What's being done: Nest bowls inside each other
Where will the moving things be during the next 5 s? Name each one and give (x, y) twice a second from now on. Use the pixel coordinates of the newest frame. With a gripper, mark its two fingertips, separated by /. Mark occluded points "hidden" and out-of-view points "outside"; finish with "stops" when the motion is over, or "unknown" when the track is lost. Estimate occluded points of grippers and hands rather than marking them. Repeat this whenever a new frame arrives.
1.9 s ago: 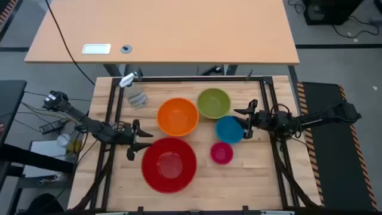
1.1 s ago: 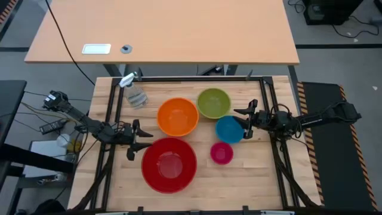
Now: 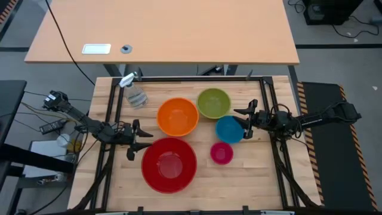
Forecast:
orange bowl: (178, 117) (178, 117) (178, 117) (178, 117) (178, 117) (178, 117) (177, 113) (175, 119) (173, 148) (171, 160) (170, 159)
robot's left gripper: (153, 137)/(152, 145) (153, 137)/(151, 144) (153, 136)/(151, 143) (155, 129)/(154, 137) (154, 117)/(156, 125) (154, 113)/(157, 120) (155, 111)/(159, 118) (153, 108)/(156, 115) (143, 103)/(145, 111) stops
robot's right gripper: (232, 116)/(234, 110) (232, 116)/(234, 110) (234, 114)/(236, 108) (219, 104)/(221, 99) (200, 120)/(200, 115) (200, 125)/(196, 118) (194, 125)/(193, 123) (190, 116)/(189, 116) (192, 153)/(191, 152) (193, 170)/(192, 169) (192, 166)/(189, 163)

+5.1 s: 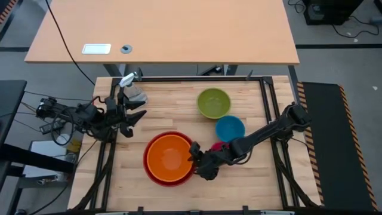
red bowl: (170, 159) (170, 159) (170, 159) (170, 159) (170, 159) (167, 164) (164, 170) stops
orange bowl: (170, 158) (170, 158) (170, 158) (170, 158) (170, 158) (168, 163) (165, 168) stops
green bowl: (214, 103) (214, 103) (214, 100) (214, 99) (201, 107) (195, 124) (199, 140) (196, 139) (198, 137) (201, 133) (200, 130)
small pink bowl: (221, 153) (221, 153) (221, 153) (221, 153) (221, 153) (223, 155) (227, 157) (235, 161) stops
robot's left gripper: (145, 103)/(147, 111) (147, 106)/(149, 114) (147, 106)/(149, 115) (147, 106)/(149, 115) (147, 106)/(149, 115) (147, 107)/(149, 115) (149, 104)/(152, 112) (150, 107)/(153, 114) stops
robot's right gripper: (192, 165)/(188, 161) (204, 129)/(203, 123) (210, 118)/(210, 112) (213, 113)/(213, 112) (204, 120)/(204, 119) (194, 132)/(194, 132) (192, 143)/(192, 143) (205, 130)/(204, 125) (206, 122)/(207, 116) (204, 125)/(205, 121) (199, 114)/(199, 114)

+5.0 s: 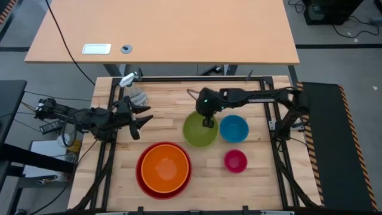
red bowl: (164, 170) (164, 170) (164, 170) (165, 166) (170, 157) stops
orange bowl: (165, 168) (165, 168) (165, 168) (167, 165) (172, 156) stops
green bowl: (200, 130) (193, 147) (167, 168) (168, 164) (171, 155) stops
blue bowl: (234, 129) (234, 129) (234, 129) (234, 129) (234, 129) (234, 129) (234, 129) (232, 127) (220, 126) (195, 132) (173, 150)
robot's left gripper: (151, 108)/(153, 116) (149, 104)/(151, 111) (146, 99)/(149, 106) (147, 103)/(150, 111) (147, 104)/(150, 111) (154, 114)/(156, 122) (159, 120)/(162, 128) (159, 120)/(162, 128) (160, 120)/(162, 127) (155, 110)/(158, 118) (152, 102)/(156, 111)
robot's right gripper: (199, 114)/(199, 114) (188, 128)/(188, 128) (160, 149)/(160, 148) (166, 152)/(165, 149) (175, 143)/(172, 134) (195, 134)/(195, 125) (228, 122)/(228, 115) (233, 119)/(234, 114) (224, 112)/(224, 111) (199, 112)/(199, 111) (171, 136)/(170, 135)

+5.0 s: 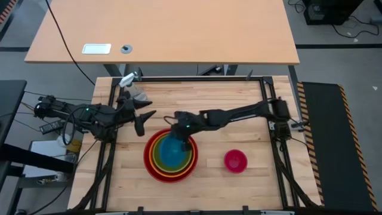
small pink bowl: (235, 161) (235, 161) (235, 161) (235, 161) (233, 158) (200, 155) (181, 155) (176, 154) stops
robot's left gripper: (152, 102)/(156, 111) (154, 105)/(157, 114) (153, 109)/(156, 117) (155, 112)/(158, 120) (155, 111)/(158, 120) (154, 118)/(156, 127) (154, 118)/(155, 127) (153, 118)/(155, 127) (156, 122)/(158, 131) (157, 117)/(159, 126) (155, 123)/(156, 133)
robot's right gripper: (171, 136)/(170, 135) (173, 146)/(172, 141) (205, 152)/(201, 144) (232, 155)/(230, 148) (230, 148)/(230, 147) (199, 141)/(199, 141) (177, 148)/(176, 147) (178, 145)/(176, 139) (189, 134)/(189, 126) (175, 150)/(174, 143) (179, 143)/(178, 137)

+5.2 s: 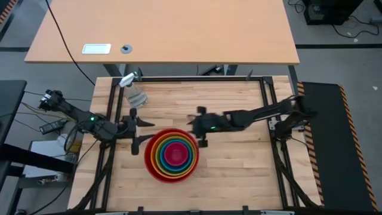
robot's left gripper: (154, 125)/(155, 134) (154, 124)/(155, 132) (152, 121)/(153, 129) (152, 128)/(152, 136) (152, 134)/(150, 142) (152, 131)/(151, 139) stops
robot's right gripper: (187, 133)/(187, 126) (213, 120)/(214, 113) (235, 114)/(236, 108) (238, 114)/(239, 109) (239, 111)/(240, 107) stops

